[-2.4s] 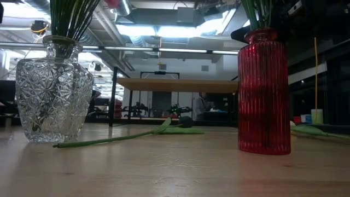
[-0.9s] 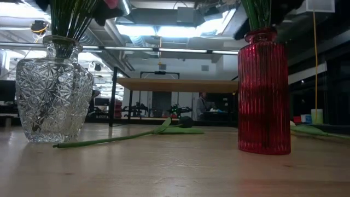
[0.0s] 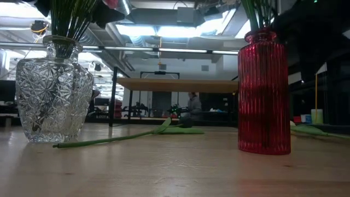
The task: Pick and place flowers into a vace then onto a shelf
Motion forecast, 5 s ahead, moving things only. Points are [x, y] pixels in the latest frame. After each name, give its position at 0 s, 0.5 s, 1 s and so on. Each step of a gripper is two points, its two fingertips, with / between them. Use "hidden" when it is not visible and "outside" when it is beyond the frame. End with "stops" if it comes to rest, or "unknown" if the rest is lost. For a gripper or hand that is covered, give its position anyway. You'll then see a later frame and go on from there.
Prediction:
cream tulip with green stem: [314, 131] [314, 131] [314, 131] [314, 131] [314, 131] [311, 131] [306, 117] [290, 83] [253, 49] [217, 14] [204, 21]
robot's left gripper: [124, 17]/[124, 17] [124, 17]/[124, 17] [122, 24]/[122, 24] [122, 24]/[122, 24] [122, 24]/[122, 24] [121, 25]/[121, 25] [121, 25]/[121, 25] [121, 26]/[121, 26] [121, 26]/[121, 26] [130, 26]/[130, 26] [149, 26]/[148, 24]
robot's right gripper: [307, 77]/[307, 77] [308, 91]/[311, 91] [307, 100]/[319, 98] [308, 120]/[323, 120] [316, 126]/[333, 126] [322, 137]/[332, 137] [304, 131]/[305, 131] [280, 102]/[281, 102] [248, 58]/[248, 58] [217, 21]/[217, 21] [197, 12]/[197, 13]

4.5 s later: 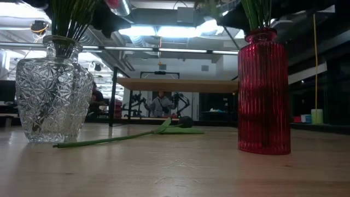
cream tulip with green stem: [217, 14] [204, 21] [192, 27] [176, 30] [163, 30] [159, 30] [157, 30] [156, 30] stops
robot's left gripper: [130, 26]/[130, 26] [149, 26]/[148, 24] [155, 28]/[154, 24] [156, 23]/[155, 18] [157, 20]/[156, 15] [158, 15]/[156, 10] [158, 14]/[156, 10] [157, 12]/[156, 10] stops
robot's right gripper: [217, 21]/[217, 21] [197, 12]/[197, 13] [190, 8]/[190, 8] [168, 6]/[168, 6] [160, 0]/[160, 1] [154, 2]/[154, 2] outside stops

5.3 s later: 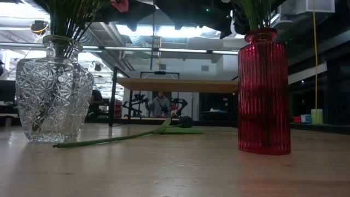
cream tulip with green stem: [154, 28] [131, 15] [102, 7] [85, 3] hidden hidden hidden [75, 4] [75, 7] [73, 20] [71, 27]
robot's left gripper: [155, 9]/[155, 9] [133, 8]/[133, 8] [103, 1]/[103, 1] outside outside outside outside outside outside outside outside
robot's right gripper: outside/[155, 2] outside/[164, 4] [169, 22]/[169, 22] [167, 18]/[167, 19] [162, 6]/[162, 6] [161, 1]/[161, 1] [161, 2]/[161, 3] [162, 4]/[162, 4] [162, 8]/[162, 8] stops

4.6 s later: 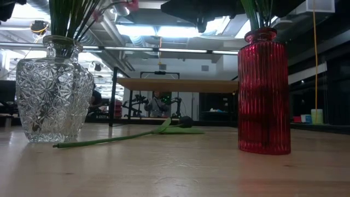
cream tulip with green stem: [72, 23] [70, 28] [69, 32] [67, 35] stops
robot's left gripper: outside outside outside [92, 7]/outside outside outside outside [96, 8]/[96, 6] [102, 29]/[102, 29] [103, 46]/[103, 46] [103, 70]/[103, 70]
robot's right gripper: [162, 9]/[162, 9] [162, 8]/[162, 9] [162, 9]/[162, 9] [162, 9]/[162, 9] [162, 8]/[162, 9] [162, 9]/[162, 9] [163, 14]/[163, 14] [163, 13]/[163, 14] [163, 14]/[163, 14] [163, 16]/[163, 16] [163, 17]/[163, 17]

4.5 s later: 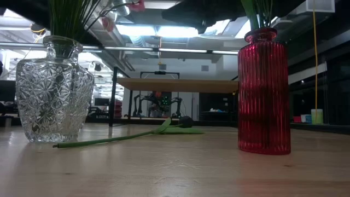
robot's left gripper: [103, 46]/[103, 46] [103, 70]/[103, 70] [108, 91]/[108, 91] [114, 107]/[114, 107] [127, 105]/[127, 105] [141, 107]/[141, 107] [148, 104]/[146, 101] [147, 106]/[146, 103] [152, 114]/[151, 112] [160, 126]/[160, 126] [160, 133]/[159, 133]
robot's right gripper: [163, 16]/[163, 16] [163, 17]/[163, 17] [163, 17]/[163, 17] [164, 19]/[164, 20] [164, 20]/[164, 20] stops

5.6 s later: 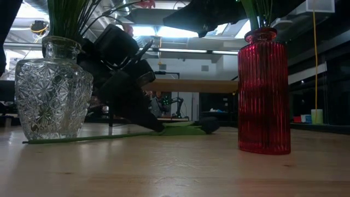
dark tulip with green stem: [153, 132] [174, 107] [173, 86] [173, 65] [161, 47] [143, 31] [122, 19] [96, 13] [70, 7] [46, 4] [31, 5]
robot's left gripper: [162, 129]/[162, 129] [179, 101]/[179, 101] [182, 77]/[182, 77] [178, 62]/[178, 62] [163, 40]/[163, 40] [144, 23]/[144, 23] [127, 11]/[127, 11] [116, 5]/[116, 5] outside outside outside
robot's right gripper: [164, 23]/[164, 23] [165, 24]/[165, 24] [165, 26]/[165, 26] [163, 19]/[163, 19] [163, 18]/[163, 18] [163, 18]/[163, 18] [163, 18]/[163, 18] [163, 18]/[163, 19] [163, 18]/[163, 19] [163, 18]/[163, 19] [162, 14]/[162, 14]

